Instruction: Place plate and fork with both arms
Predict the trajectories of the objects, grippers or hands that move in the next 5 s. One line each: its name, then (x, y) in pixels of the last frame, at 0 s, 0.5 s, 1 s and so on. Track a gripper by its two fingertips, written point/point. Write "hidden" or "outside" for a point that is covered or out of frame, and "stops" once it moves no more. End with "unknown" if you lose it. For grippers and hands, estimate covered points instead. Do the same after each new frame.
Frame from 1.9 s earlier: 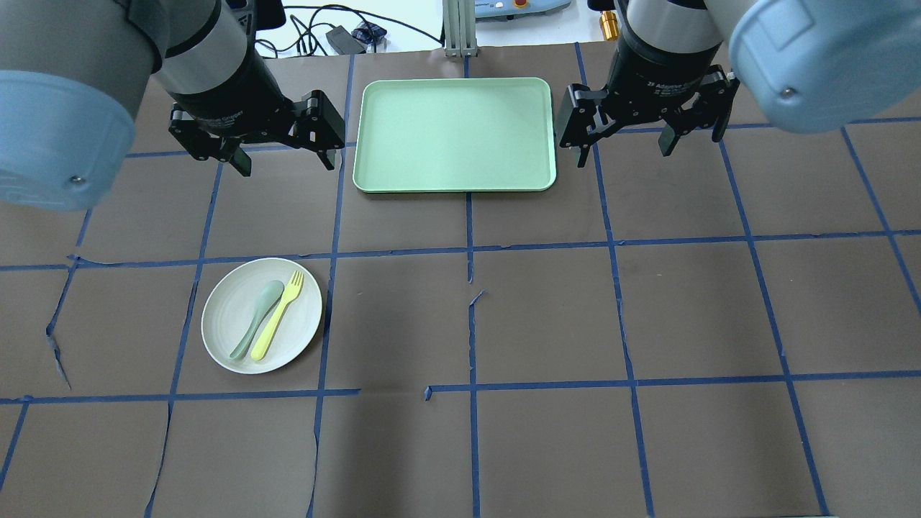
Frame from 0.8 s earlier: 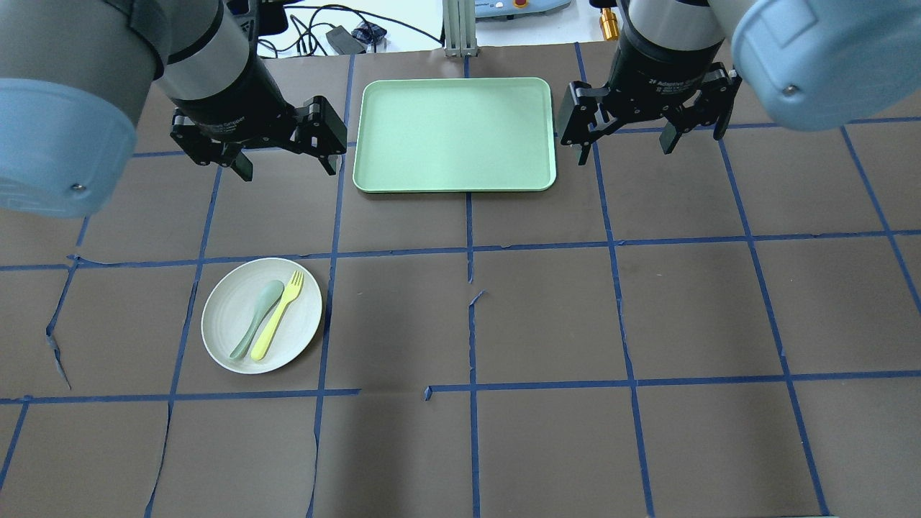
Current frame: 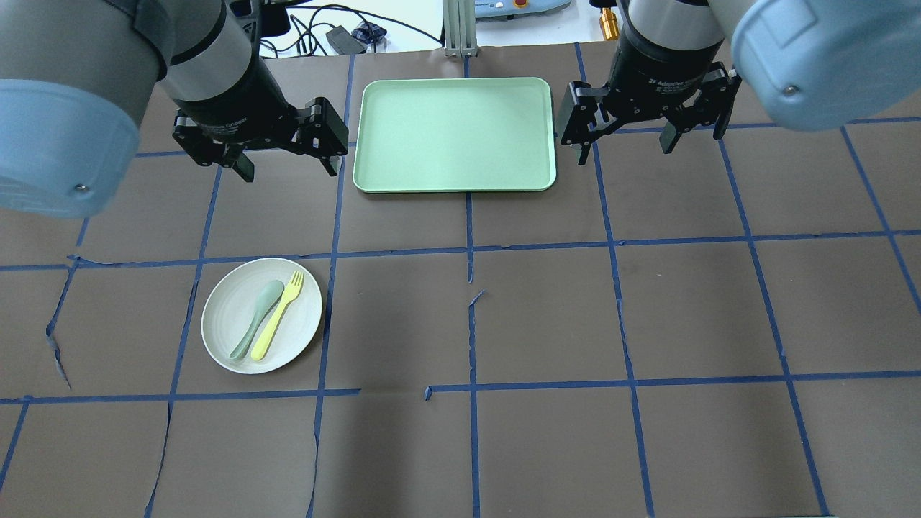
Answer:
white round plate: (262, 315) (262, 315) (262, 315) (262, 315) (262, 315) (262, 315) (262, 315) (264, 315) (263, 309) (263, 286) (269, 254)
yellow plastic fork: (278, 315) (278, 315) (278, 315) (278, 315) (278, 315) (278, 315) (278, 315) (280, 315) (279, 309) (278, 286) (286, 256)
pale green spoon: (258, 318) (258, 318) (258, 318) (258, 318) (258, 318) (258, 318) (258, 318) (259, 318) (259, 312) (258, 290) (264, 258)
robot's left gripper: (255, 175)/(331, 169) (256, 176)/(332, 170) (256, 176)/(332, 170) (246, 180)/(320, 174) (170, 224)/(234, 223) (167, 279)/(220, 278) (189, 309)/(226, 308) (203, 316)/(222, 315) (207, 315)/(210, 314) (206, 291)/(208, 291) (216, 257)/(217, 256)

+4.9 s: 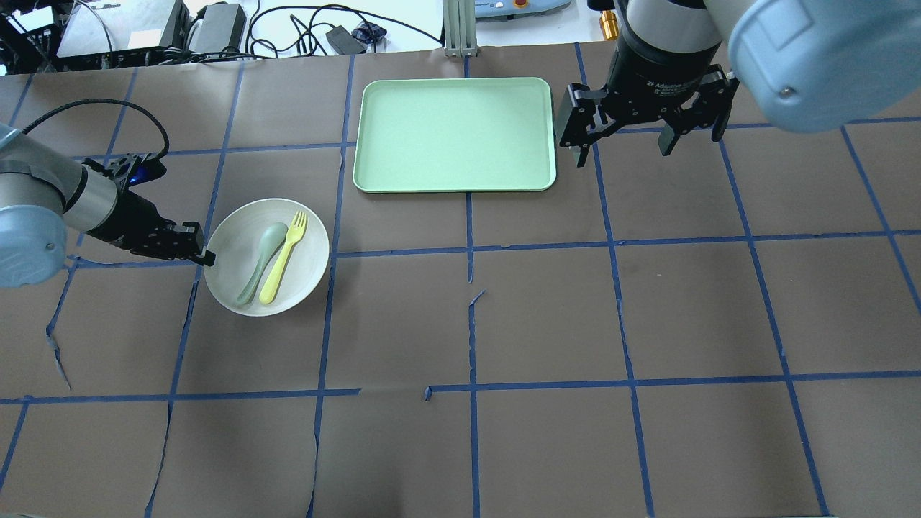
white round plate: (266, 256) (294, 230) (375, 147) (425, 118) (454, 105) (460, 113) stops
yellow plastic fork: (283, 258) (310, 232) (390, 150) (438, 121) (467, 108) (472, 115) stops
pale green spoon: (262, 260) (290, 235) (370, 153) (419, 126) (449, 114) (455, 120) stops
robot's left gripper: (211, 262)/(213, 261) (258, 208)/(260, 208) (327, 144)/(329, 143) (379, 110)/(381, 110) (408, 115)/(410, 114) (413, 122)/(415, 122) (403, 125)/(426, 115) (338, 116)/(384, 98) (241, 121)/(305, 113) (217, 156)/(292, 145) (223, 186)/(298, 176)

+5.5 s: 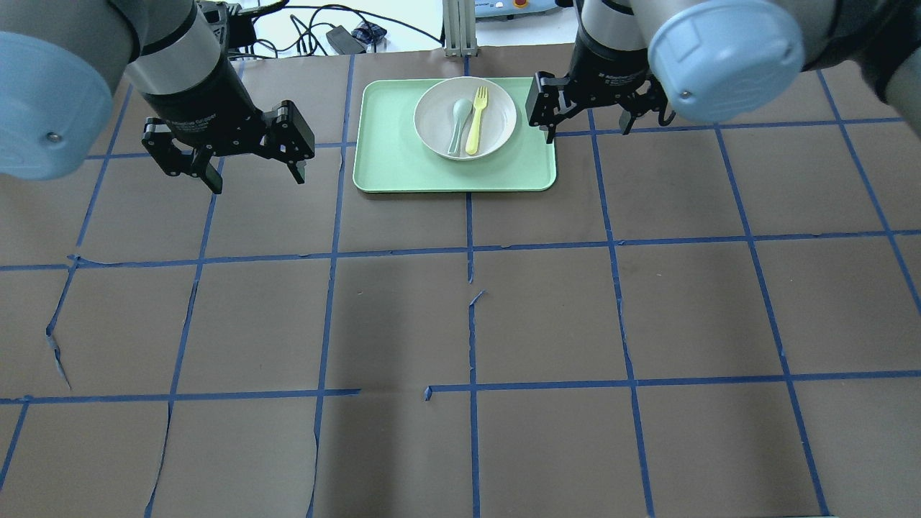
yellow plastic fork: (476, 119) (476, 119) (476, 119) (476, 119) (476, 119) (476, 119) (476, 119) (476, 119) (476, 119) (478, 113) (508, 100)
robot's right gripper: (554, 139)/(624, 131) (506, 102)/(562, 104) (470, 115)/(517, 121) (458, 132)/(500, 139) (458, 130)/(497, 133) (460, 134)/(494, 135) (464, 135)/(488, 136) (465, 139)/(488, 139) (469, 140)/(485, 140) (472, 135)/(483, 135) (491, 118)/(503, 117)

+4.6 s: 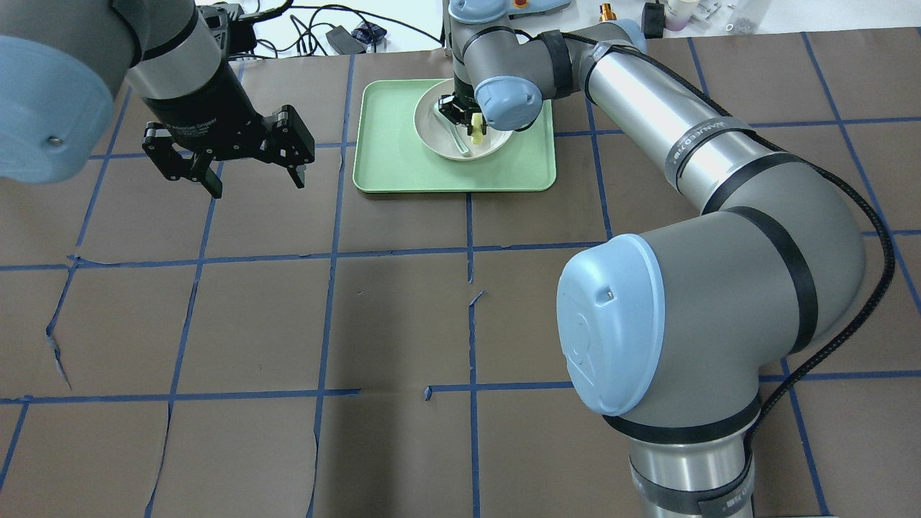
yellow plastic fork: (479, 109) (520, 96) (537, 106) (539, 114) (536, 120) (530, 125) stops
robot's right gripper: (473, 130)/(484, 130) (508, 114)/(520, 113) (535, 125)/(546, 124) (534, 140)/(546, 139) (531, 140)/(543, 139) (525, 141)/(539, 140) (515, 132)/(557, 128) (542, 143)/(595, 134) (578, 171)/(643, 160) (603, 182)/(680, 171) (592, 166)/(671, 156)

